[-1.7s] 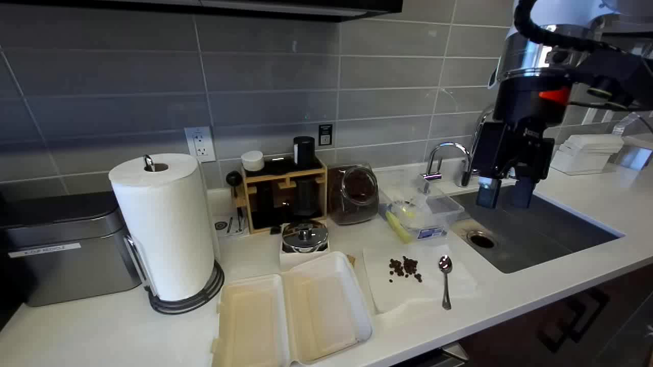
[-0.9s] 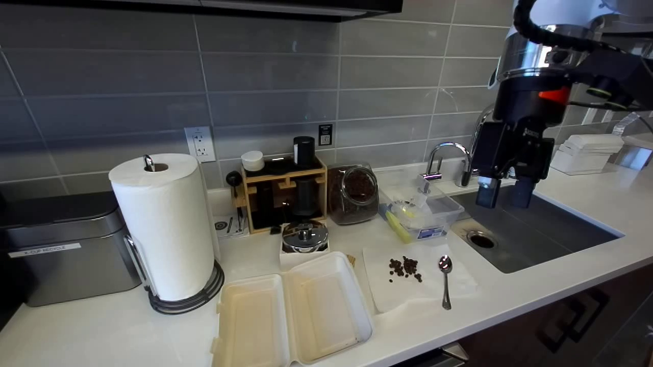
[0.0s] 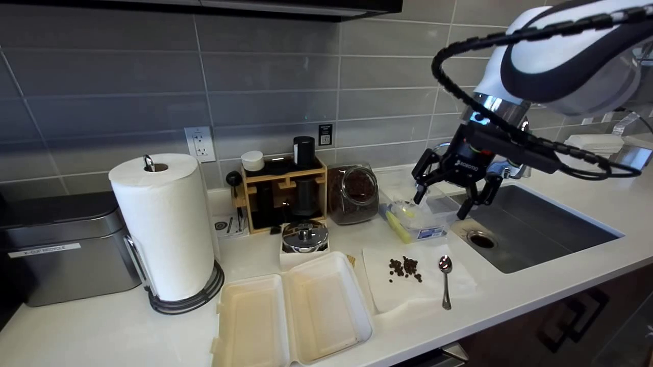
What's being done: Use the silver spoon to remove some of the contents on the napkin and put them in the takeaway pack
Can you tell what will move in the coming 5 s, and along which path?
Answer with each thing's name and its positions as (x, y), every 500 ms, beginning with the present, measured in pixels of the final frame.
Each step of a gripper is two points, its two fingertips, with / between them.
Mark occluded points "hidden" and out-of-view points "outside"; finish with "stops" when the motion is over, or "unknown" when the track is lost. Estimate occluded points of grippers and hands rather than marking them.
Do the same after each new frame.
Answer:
silver spoon: (446, 279) (446, 279) (446, 279) (446, 279) (446, 279) (446, 279) (446, 279) (446, 279) (445, 278) (456, 272) (465, 266)
gripper: (459, 217)/(418, 204) (466, 228)/(428, 217) (478, 241)/(440, 231) (476, 247)/(438, 239) (468, 267)/(431, 259) (458, 275)/(433, 269) (454, 279)/(434, 274) (449, 282)/(437, 278) (445, 280)/(442, 279) (456, 273)/(453, 273) (469, 265)/(466, 266)

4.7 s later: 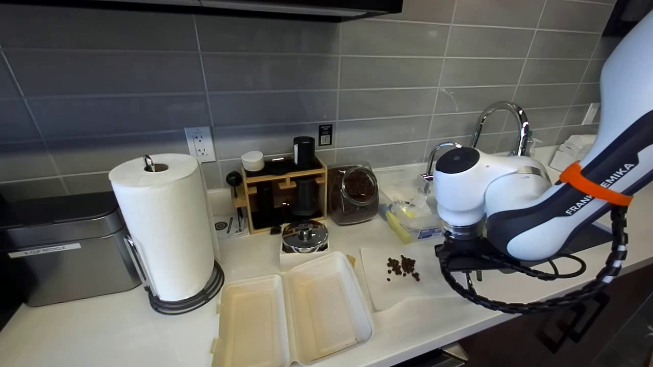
silver spoon: (465, 268) (466, 265) (466, 262) (464, 259) (451, 260) (439, 260) (430, 261) stops
gripper: (467, 268)/(463, 268) (464, 263)/(461, 264) (464, 262)/(461, 264) (461, 254)/(459, 256) (448, 257)/(447, 259) (436, 256)/(435, 258) (429, 257)/(428, 260) stops

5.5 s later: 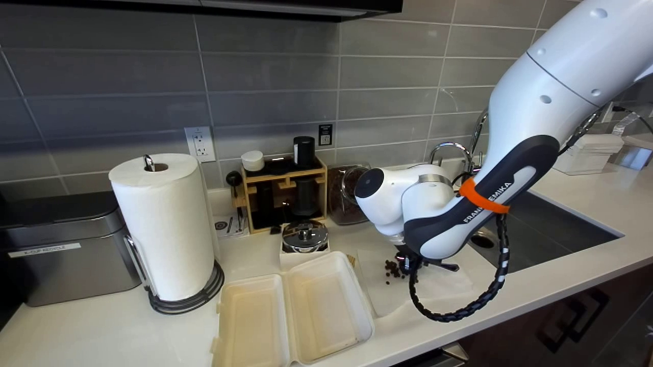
silver spoon: (425, 262) (426, 263) (423, 266) (421, 270) (419, 270) (420, 263) (413, 258) (394, 258) (375, 259) (354, 274) hidden
few coffee beans: (402, 260) (401, 261) (399, 263) (396, 266) (395, 266) (395, 258) (386, 254) (366, 256) (346, 259) (326, 271) hidden
gripper: (425, 259)/(424, 262) (425, 261)/(425, 264) (423, 264)/(423, 267) (420, 268)/(420, 271) (419, 270)/(418, 272) (420, 261)/(419, 263) (417, 255)/(417, 257) (405, 249)/(404, 252) (376, 254)/(375, 257) (351, 274)/(350, 277) (345, 262)/(344, 266)

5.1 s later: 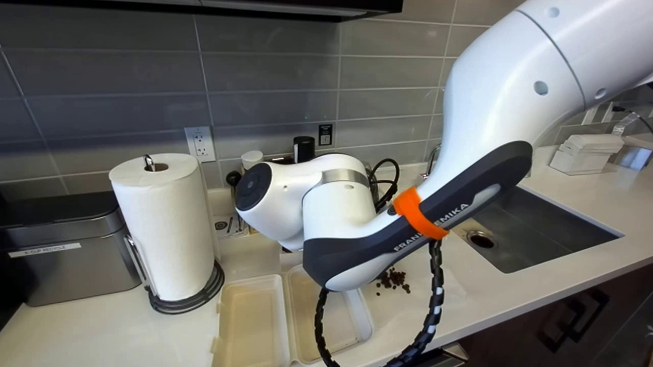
silver spoon: hidden hidden hidden hidden (380, 250) (393, 256) (402, 267) (415, 271) (424, 272) stops
gripper: (347, 258)/(346, 261) (358, 248)/(358, 252) (365, 243)/(364, 247) (365, 243)/(364, 246) (385, 247)/(383, 250) (391, 251)/(389, 253) (400, 266)/(398, 267) (412, 269)/(410, 270) (426, 271)/(424, 272) (428, 271)/(425, 273) (434, 266)/(418, 273)

